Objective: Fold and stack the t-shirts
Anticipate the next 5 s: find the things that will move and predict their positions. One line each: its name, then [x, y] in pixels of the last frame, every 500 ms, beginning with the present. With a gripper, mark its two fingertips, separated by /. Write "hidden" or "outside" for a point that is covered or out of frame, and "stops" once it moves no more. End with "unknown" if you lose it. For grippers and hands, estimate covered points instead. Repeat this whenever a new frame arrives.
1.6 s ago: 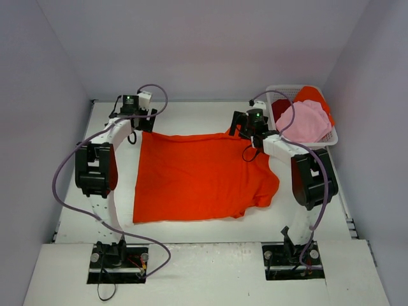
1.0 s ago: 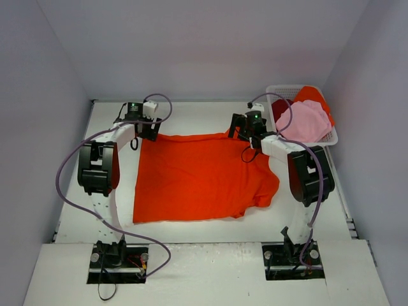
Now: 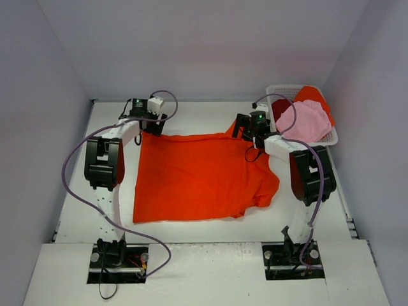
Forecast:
robot's left gripper: [148, 125]/[161, 131] [151, 126]/[164, 132] [151, 124]/[164, 130] [151, 125]/[163, 132] [153, 127]/[164, 133] [154, 134]/[165, 140] [155, 135]/[166, 140] [155, 130]/[166, 136] [156, 128]/[166, 134] [159, 133]/[168, 140] [162, 135]/[167, 138]

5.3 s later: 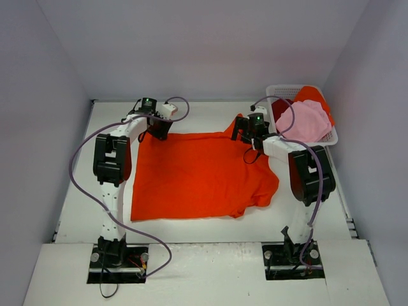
robot's right gripper: [234, 136]/[252, 139] [234, 135]/[251, 138] [229, 129]/[245, 133] [226, 132]/[242, 135] [226, 130]/[241, 133] [227, 131]/[240, 133] [228, 130]/[241, 133] [229, 130]/[242, 133] stops

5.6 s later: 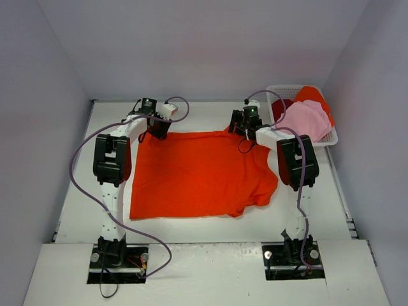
robot's left gripper: [163, 135]/[165, 136] [163, 135]/[165, 136] [163, 135]/[165, 136] [163, 135]/[165, 136] [163, 135]/[165, 136] [163, 135]/[165, 136] [165, 135]/[165, 135] [162, 135]/[162, 135] [162, 129]/[162, 129] [170, 127]/[170, 127] [157, 131]/[157, 131]
robot's right gripper: [231, 128]/[242, 131] [231, 129]/[241, 131] [231, 130]/[241, 132] [233, 130]/[241, 131] [235, 130]/[239, 131] [237, 130]/[237, 131] [237, 131]/[237, 131] [239, 119]/[239, 119] [241, 121]/[241, 121] [245, 122]/[245, 122] [247, 132]/[247, 132]

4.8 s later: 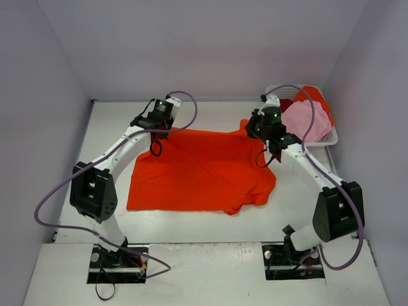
orange t-shirt: [203, 171] [201, 174] [200, 178] [200, 182] stops
robot's left gripper: [160, 131]/[160, 131] [155, 133]/[155, 133] [157, 144]/[157, 144] [161, 149]/[161, 149] [161, 152]/[161, 152] [163, 156]/[163, 156] [166, 161]/[166, 161] [166, 162]/[166, 163] [157, 160]/[170, 163] [158, 163]/[171, 166] [158, 164]/[171, 167]
robot's right gripper: [246, 128]/[246, 128] [247, 138]/[247, 138] [249, 147]/[249, 147] [251, 158]/[251, 158] [249, 168]/[249, 168] [247, 174]/[247, 174] [248, 181]/[248, 181] [245, 185]/[249, 186] [234, 179]/[256, 181] [225, 165]/[243, 165] [227, 160]/[237, 160]

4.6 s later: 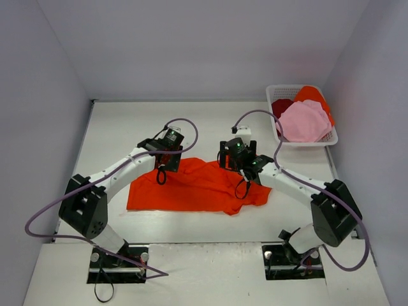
robot's right gripper: [225, 160]/[243, 159] [224, 161]/[234, 161] [221, 166]/[230, 165] [226, 167]/[227, 167] [235, 164]/[235, 164] [247, 160]/[247, 160] [259, 165]/[259, 165] [267, 167]/[267, 167] [256, 165]/[275, 170] [229, 160]/[247, 161] [219, 163]/[236, 165]

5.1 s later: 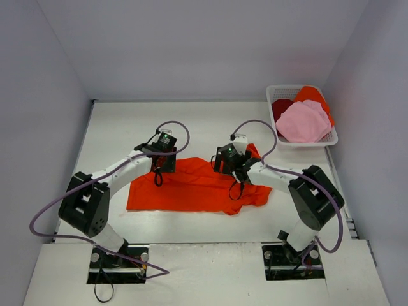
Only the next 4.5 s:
robot's left gripper: [155, 168]/[168, 169] [150, 170]/[163, 170] [154, 159]/[167, 158] [153, 160]/[166, 158] [156, 169]/[165, 168] [158, 172]/[158, 172] [147, 170]/[147, 170] [140, 170]/[140, 170] [134, 172]/[140, 171] [133, 173]/[142, 170]

